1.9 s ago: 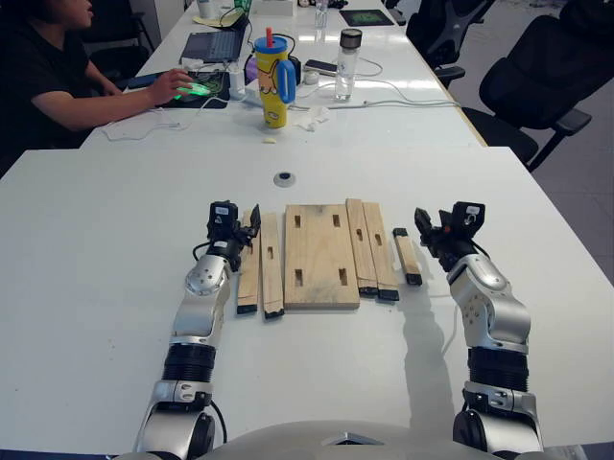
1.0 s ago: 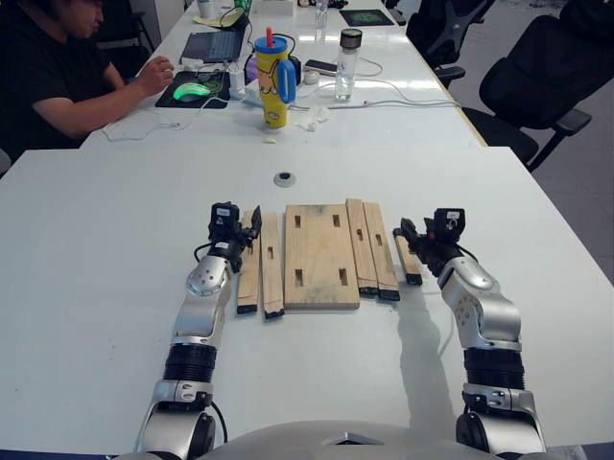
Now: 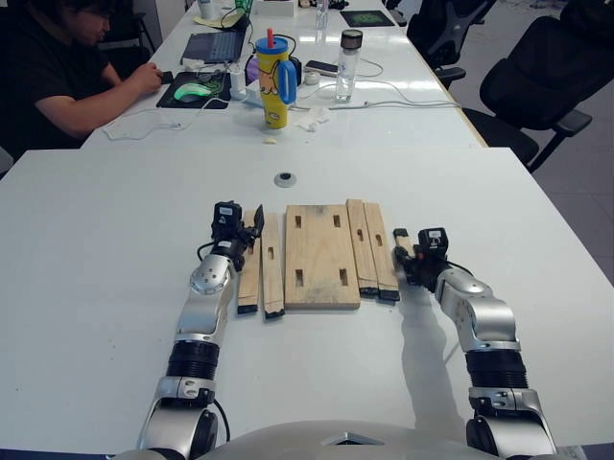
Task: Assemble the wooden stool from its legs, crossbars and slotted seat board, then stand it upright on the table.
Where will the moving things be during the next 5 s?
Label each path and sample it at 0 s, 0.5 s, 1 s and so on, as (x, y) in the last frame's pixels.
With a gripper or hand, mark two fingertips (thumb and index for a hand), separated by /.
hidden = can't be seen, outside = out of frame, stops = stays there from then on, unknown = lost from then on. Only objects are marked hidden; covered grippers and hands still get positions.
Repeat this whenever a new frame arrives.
short wooden crossbar: (408, 256) (398, 205) (362, 188) (343, 194) (335, 199) (314, 200) (275, 220) (244, 236) (244, 237) (237, 228) (239, 229)
long wooden leg: (249, 261) (249, 261) (249, 261) (249, 261) (249, 261) (249, 261) (249, 261) (249, 261) (249, 261) (235, 261) (230, 260)
long wooden leg: (272, 265) (272, 265) (272, 265) (272, 265) (272, 265) (272, 265) (272, 265) (272, 265) (272, 264) (253, 264) (247, 264)
left gripper: (232, 201)/(261, 204) (262, 172)/(289, 173) (314, 146)/(321, 145) (328, 159)/(336, 168) (318, 163)/(327, 170) (291, 166)/(301, 174) (250, 192)/(259, 198) (217, 213)/(227, 217) (217, 215)/(226, 218) (222, 200)/(230, 205) (226, 205)/(236, 208)
right gripper: (396, 247)/(414, 244) (389, 199)/(406, 195) (351, 187)/(366, 178) (331, 193)/(346, 181) (325, 200)/(341, 188) (326, 213)/(343, 195) (338, 215)/(357, 200) (347, 217)/(367, 205) (342, 218)/(364, 206) (346, 232)/(368, 223) (347, 226)/(370, 216)

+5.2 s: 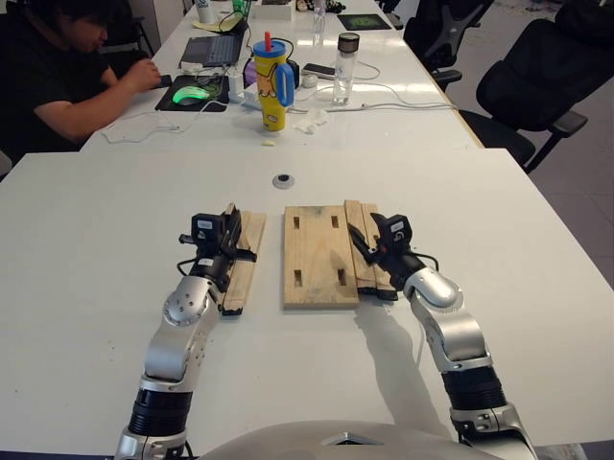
short wooden crossbar: hidden hidden (213, 252) (213, 252) (213, 252) (213, 252) (213, 252) (212, 251) (208, 249) (197, 93) (297, 131)
left gripper: (227, 207)/(238, 210) (224, 207)/(237, 212) (196, 149)/(224, 151) (214, 126)/(241, 128) (232, 138)/(257, 140) (175, 134)/(204, 136) (161, 182)/(187, 183) (194, 250)/(211, 253) (197, 255)/(210, 259) (180, 111)/(202, 116) (279, 136)/(294, 153)
right gripper: (347, 223)/(370, 213) (345, 226)/(366, 215) (343, 225)/(366, 215) (340, 223)/(362, 213) (337, 224)/(358, 213) (338, 223)/(359, 212) (342, 222)/(364, 212) (343, 223)/(366, 213) (343, 223)/(366, 213) (347, 167)/(370, 162) (349, 110)/(362, 103)
hand on the right: (155, 71)/(160, 78) (95, 39)/(99, 36) (91, 33)/(96, 30) (88, 33)/(94, 30) (83, 44)/(93, 33) (83, 45)/(94, 35) (84, 45)/(95, 35) (84, 45)/(96, 35) (83, 45)/(95, 35) (81, 46)/(93, 36) (109, 61)/(116, 63)

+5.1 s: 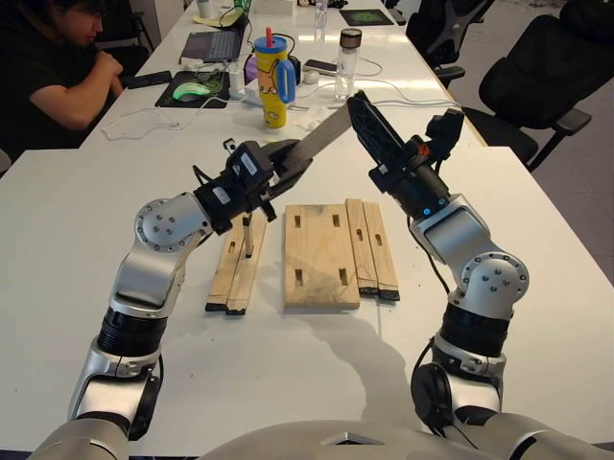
short wooden crossbar: (318, 139) (329, 147) (365, 177) (405, 217) (402, 219) (398, 219) stops
left gripper: (298, 141)/(312, 160) (297, 145)/(310, 171) (284, 138)/(304, 164) (269, 129)/(299, 148) (271, 133)/(302, 151) (270, 137)/(301, 154) (269, 140)/(300, 156) (269, 140)/(300, 156) (266, 139)/(297, 154) (253, 129)/(288, 146) (240, 118)/(279, 137)
right gripper: (349, 99)/(361, 91) (359, 110)/(370, 103) (389, 147)/(399, 141) (421, 194)/(431, 189) (415, 196)/(425, 191) (408, 198)/(417, 192) (399, 201)/(409, 194) (393, 204)/(404, 195) (382, 215)/(403, 213) (389, 183)/(409, 181) (397, 151)/(415, 150)
hand on the right: (115, 64)/(121, 68) (141, 67)/(147, 72) (157, 69)/(163, 74) stops

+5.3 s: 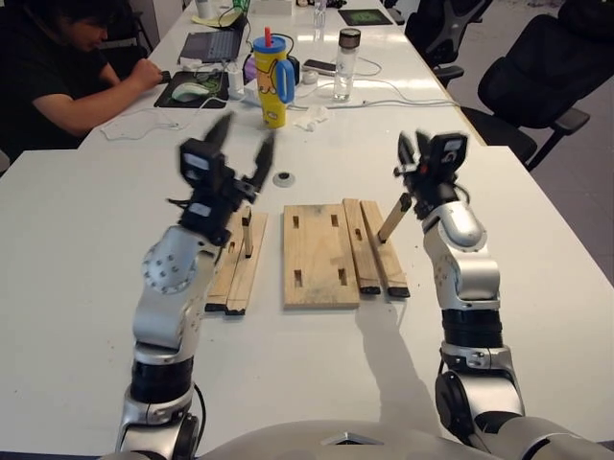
short wooden crossbar: (248, 232) (248, 232) (248, 232) (257, 208) (267, 185) (280, 169) (307, 183) (334, 197) (340, 210) (327, 230) (313, 244)
long wooden leg: (228, 260) (228, 260) (228, 260) (220, 257) (212, 255) (205, 253) stops
long wooden leg: (247, 264) (247, 264) (247, 264) (276, 247) (306, 230) (335, 217) (362, 219) (388, 221) (390, 221) (378, 228) (365, 235)
left gripper: (232, 112)/(273, 132) (224, 193)/(257, 202) (243, 213)/(256, 218) (244, 179)/(258, 185) (245, 146)/(259, 153) (248, 127)/(262, 136) (258, 168)/(271, 178) (268, 209)/(281, 220) (310, 276)/(317, 296) (323, 288)/(327, 310) (320, 277)/(324, 297)
right gripper: (401, 132)/(418, 131) (399, 121)/(416, 120) (391, 131)/(409, 130) (381, 144)/(401, 141) (370, 156)/(394, 152) (366, 166)/(391, 163) (385, 169)/(401, 172) (405, 171)/(412, 181) (397, 175)/(398, 193) (375, 189)/(378, 212) (354, 206)/(359, 235)

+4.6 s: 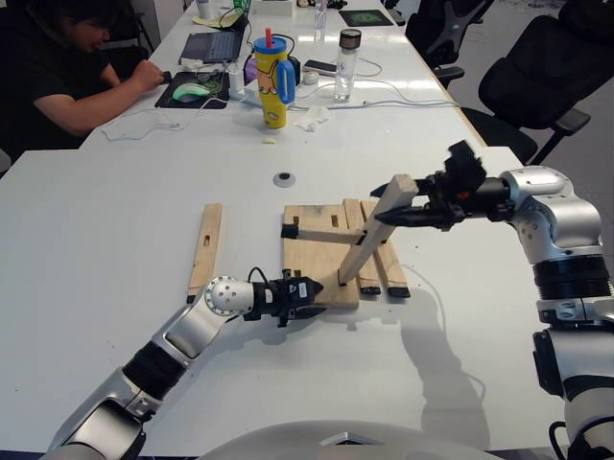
short wooden crossbar: (324, 234) (310, 246) (308, 234) (300, 229) (291, 228) (293, 228) stops
long wooden leg: (376, 230) (362, 237) (357, 225) (347, 220) (338, 218) (341, 218) stops
long wooden leg: (361, 246) (359, 247) (359, 246) (357, 246) (356, 246) (357, 246) (345, 243) (359, 156) (372, 86) (321, 215) (320, 239)
slotted wooden seat board: (319, 256) (310, 249) (303, 242) (295, 239) stops
left gripper: (323, 287)/(326, 309) (319, 275)/(323, 294) (314, 268)/(320, 286) (306, 266)/(313, 283) (298, 264)/(305, 282) (300, 264)/(307, 282) (299, 264)/(306, 282) (291, 261)/(300, 282) (293, 250)/(303, 276) (286, 197)/(287, 218) (282, 180)/(280, 194)
right gripper: (370, 193)/(375, 217) (350, 210)/(355, 240) (367, 209)/(362, 241) (369, 224)/(374, 241) (348, 262)/(375, 255) (347, 269)/(370, 262) (343, 260)/(364, 253) (360, 194)/(383, 187) (384, 140)/(405, 135) (367, 272)/(376, 249) (366, 290)/(370, 264)

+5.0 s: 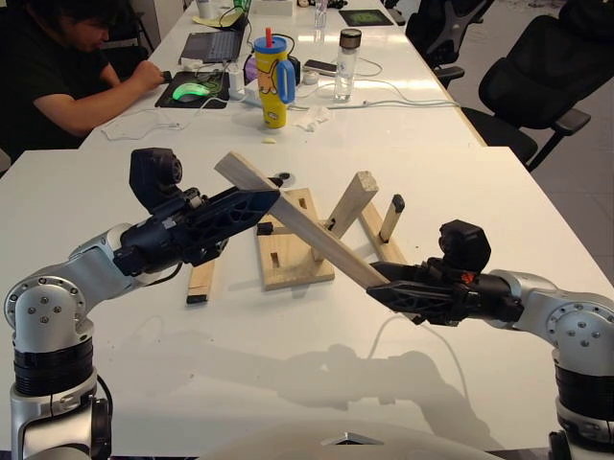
short wooden crossbar: (296, 227) (296, 227) (296, 227) (300, 226) (305, 223) (305, 223) (306, 224) (307, 225) (312, 226) stops
long wooden leg: (344, 217) (344, 217) (344, 217) (347, 214) (352, 211) (352, 211) (352, 212) (353, 215) (358, 215) stops
long wooden leg: (320, 239) (274, 231) (227, 224) (214, 219) (223, 214) (234, 218) (246, 222) (260, 224) (268, 226) stops
slotted wooden seat board: (293, 239) (293, 239) (293, 239) (295, 237) (298, 235) (298, 235) (299, 236) (301, 238) (306, 239) stops
left gripper: (282, 180)/(280, 194) (241, 184)/(244, 198) (201, 187)/(208, 202) (191, 186)/(201, 202) (203, 182)/(213, 200) (220, 187)/(227, 207) (237, 193)/(243, 214) (258, 197)/(263, 221) (268, 200)/(273, 222) stops
right gripper: (366, 290)/(370, 264) (338, 297)/(345, 270) (310, 304)/(319, 277) (295, 298)/(307, 272) (291, 283)/(303, 258) (292, 284)/(303, 258) (293, 285)/(304, 259) (294, 286)/(305, 261) (293, 283)/(305, 265) (276, 213)/(290, 202) (276, 224)/(291, 211)
hand on the right: (158, 72)/(164, 77) (159, 72)/(164, 77) (159, 72)/(165, 77) (160, 72)/(165, 77) (160, 72)/(166, 77) (161, 72)/(167, 77) (163, 75)/(169, 80) (167, 80)/(173, 85) (176, 85)/(181, 90) stops

